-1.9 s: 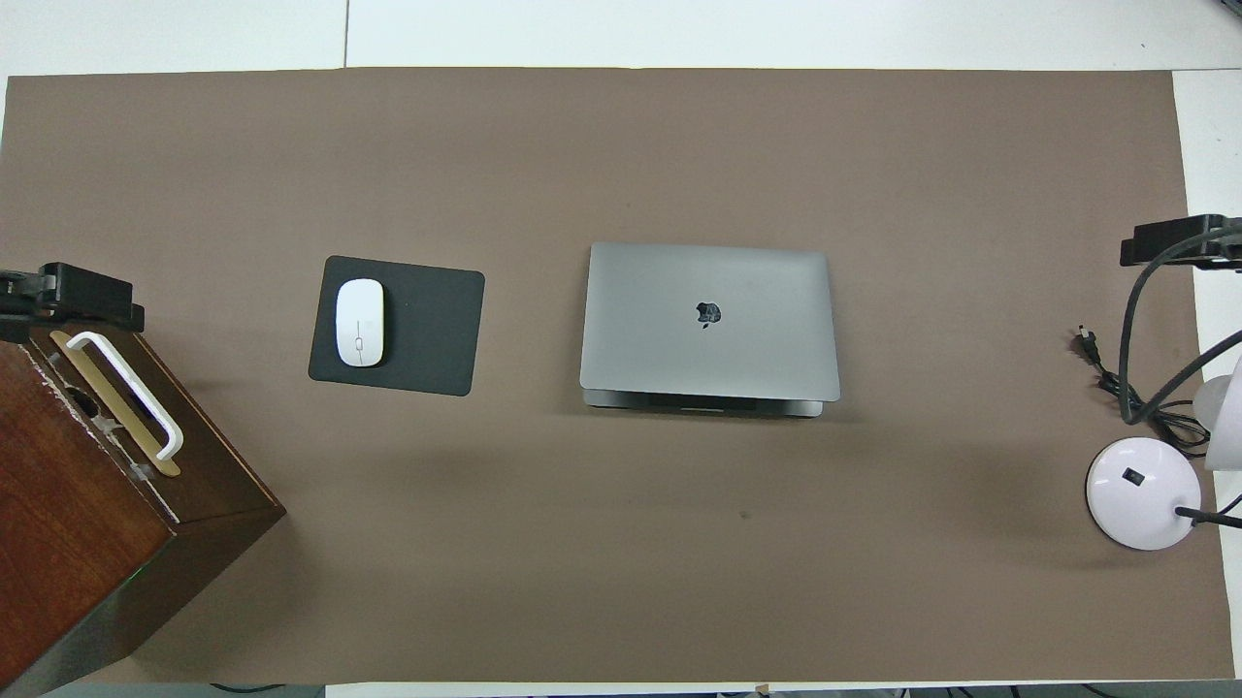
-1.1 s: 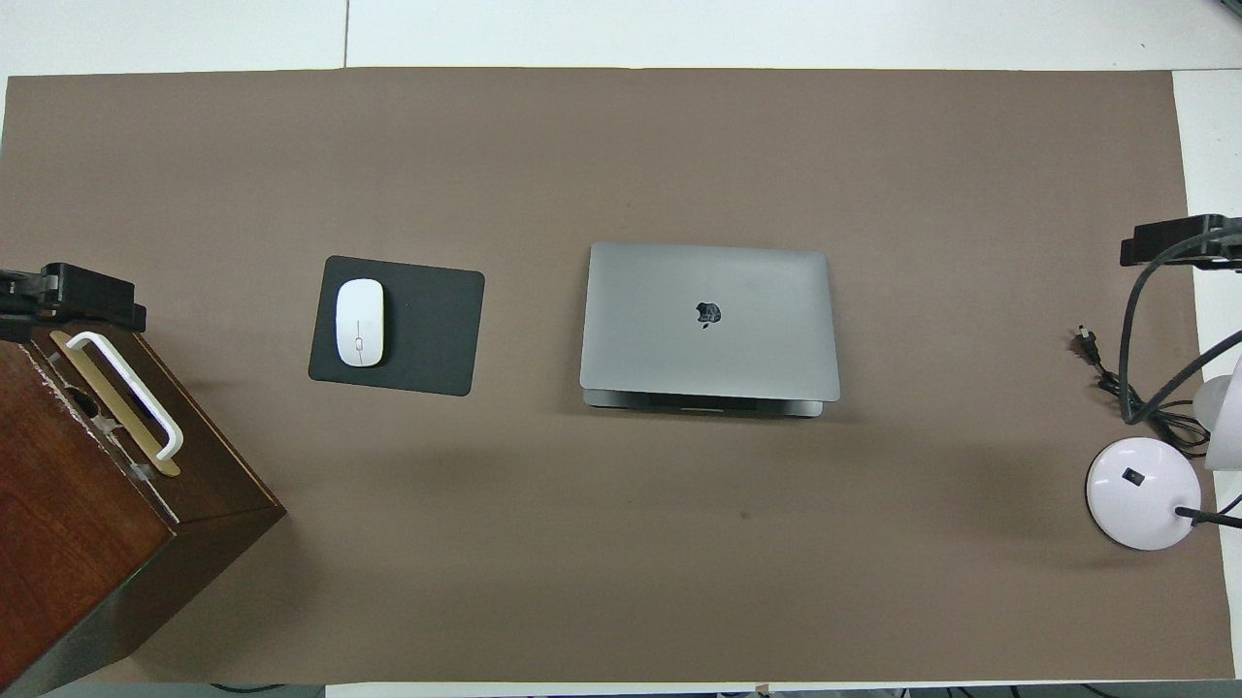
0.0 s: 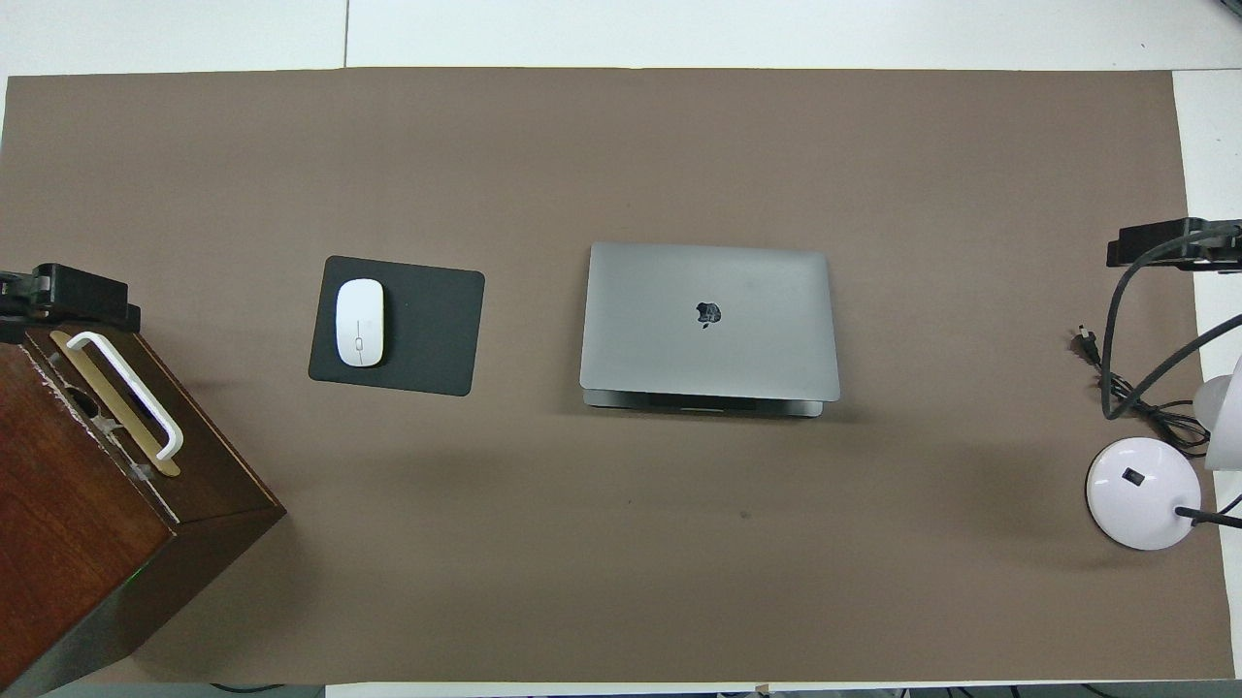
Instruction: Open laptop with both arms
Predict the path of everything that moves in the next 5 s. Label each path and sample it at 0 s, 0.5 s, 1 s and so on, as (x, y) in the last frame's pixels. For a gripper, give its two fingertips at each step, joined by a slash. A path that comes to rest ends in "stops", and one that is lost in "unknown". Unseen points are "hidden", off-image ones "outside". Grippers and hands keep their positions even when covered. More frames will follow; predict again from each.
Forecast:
robot's left gripper: (126, 318)/(17, 329) (126, 318)/(17, 329) (125, 318)/(16, 329) (122, 319)/(20, 330) (90, 326)/(83, 327) (192, 318)/(191, 318) (310, 342)/(309, 342) (407, 391)/(406, 391) (487, 415)/(486, 415) (543, 416)/(542, 416) (571, 417)/(570, 417)
robot's right gripper: (1221, 257)/(1116, 252) (1165, 254)/(1125, 252) (1155, 255)/(1128, 253) (1189, 254)/(1089, 249) (1112, 248)/(1018, 236) (1012, 273)/(937, 243) (894, 311)/(833, 266) (823, 352)/(769, 303) (776, 391)/(719, 345) (753, 407)/(695, 364) (741, 416)/(683, 375)

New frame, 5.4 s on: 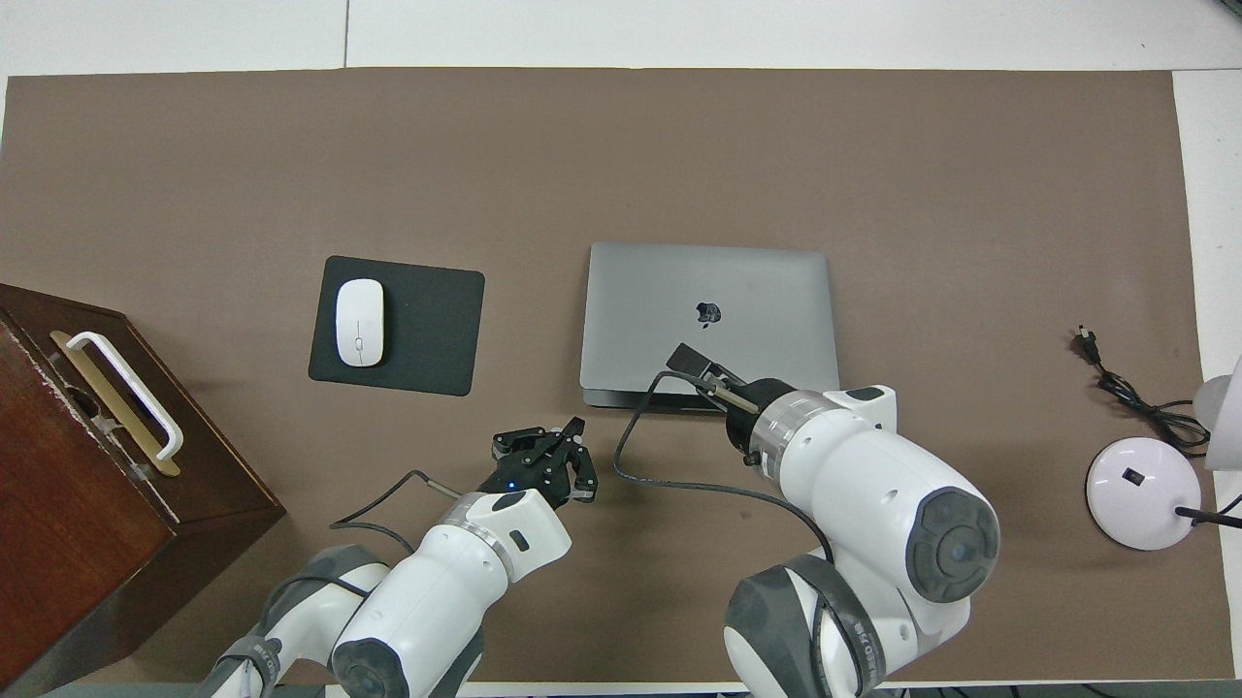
robot's left gripper: (580, 421)/(579, 421) (587, 416)/(586, 416) (586, 389)/(585, 389) (589, 375)/(589, 374) stops
robot's right gripper: (733, 396)/(678, 356) (736, 389)/(685, 351) (727, 409)/(676, 373) (717, 426)/(667, 390) (719, 425)/(669, 388) (717, 417)/(667, 380) (724, 396)/(674, 359) (720, 389)/(670, 350) (715, 379)/(664, 340) (713, 347)/(662, 305) (710, 326)/(657, 282)

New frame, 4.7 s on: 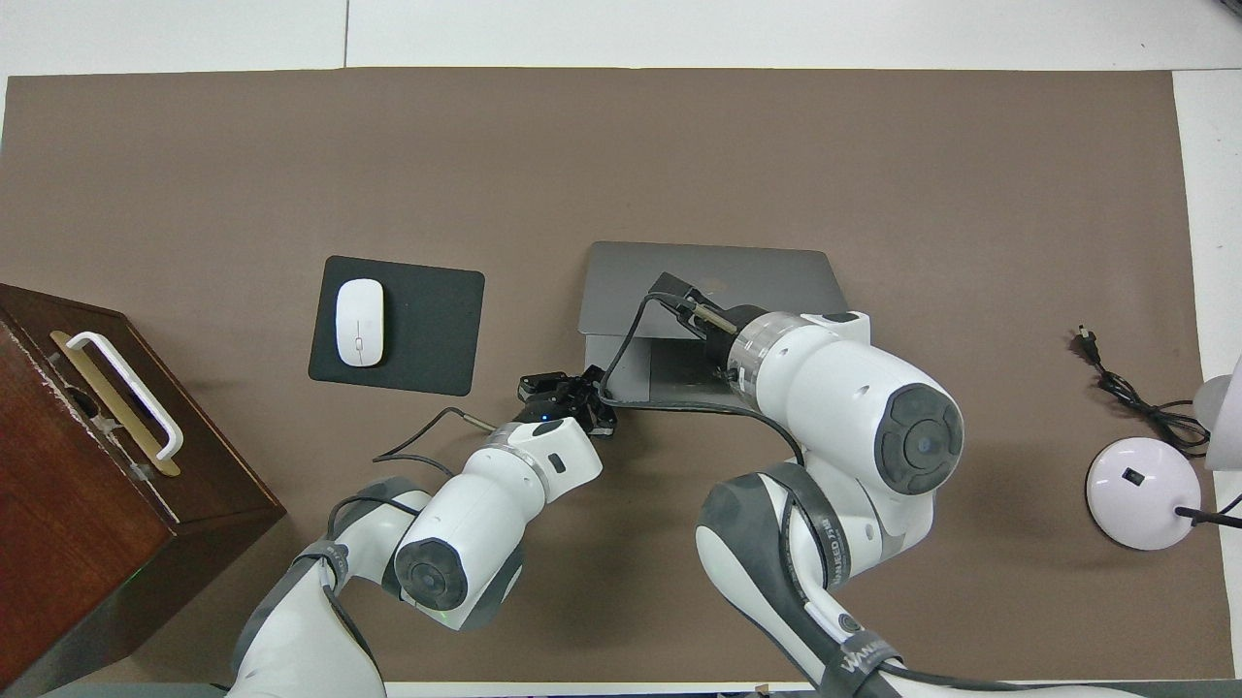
silver laptop: (712, 330) (712, 330) (712, 328) (710, 324) (711, 315) (714, 303) stops
robot's left gripper: (596, 369)/(596, 368) (596, 369)/(596, 368) (598, 367)/(597, 367) (599, 366)/(598, 366) (599, 366)/(598, 366) (599, 366)/(598, 366) (599, 366)/(598, 366) (599, 366)/(598, 366) (599, 366)/(598, 366) (603, 359)/(603, 358) (588, 342)/(588, 342)
robot's right gripper: (712, 333)/(660, 289) (711, 323)/(657, 279) (723, 292)/(664, 247) (747, 254)/(684, 211) (763, 230)/(698, 190) (780, 213)/(713, 175) (786, 205)/(719, 169) (793, 206)/(725, 172) (840, 206)/(765, 177) (978, 223)/(888, 205) (1205, 258)/(1100, 252)

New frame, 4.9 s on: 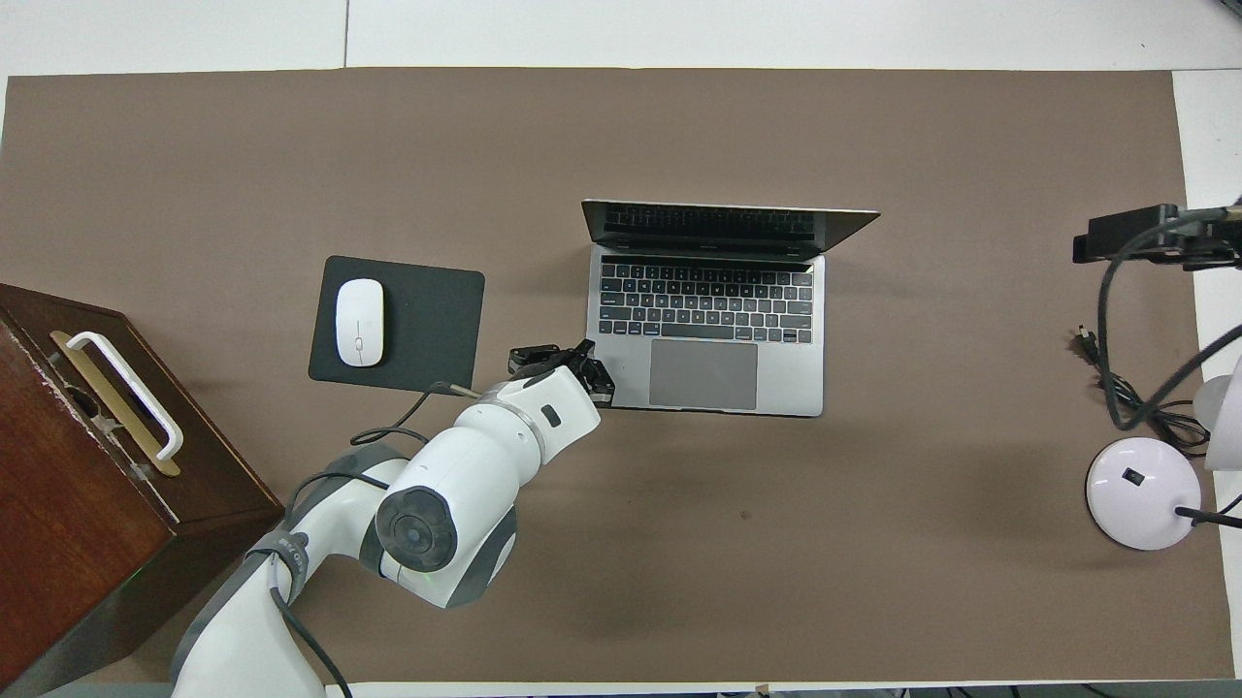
robot's left gripper: (590, 344)/(590, 343) (548, 325)/(547, 325) (425, 295)/(424, 295) (268, 308)/(267, 308) (175, 312)/(122, 311) (125, 314)/(21, 317) (106, 319)/(1, 326) (105, 331)/outside stops
robot's right gripper: (1186, 255)/(1082, 248) (1239, 289)/(1134, 282) outside/(1149, 304) (1239, 310)/(1137, 301) (1223, 309)/(1124, 300) (1203, 304)/(1102, 304) (1137, 297)/(1037, 308) (1125, 296)/(1024, 310) (1141, 296)/(1040, 308) stops

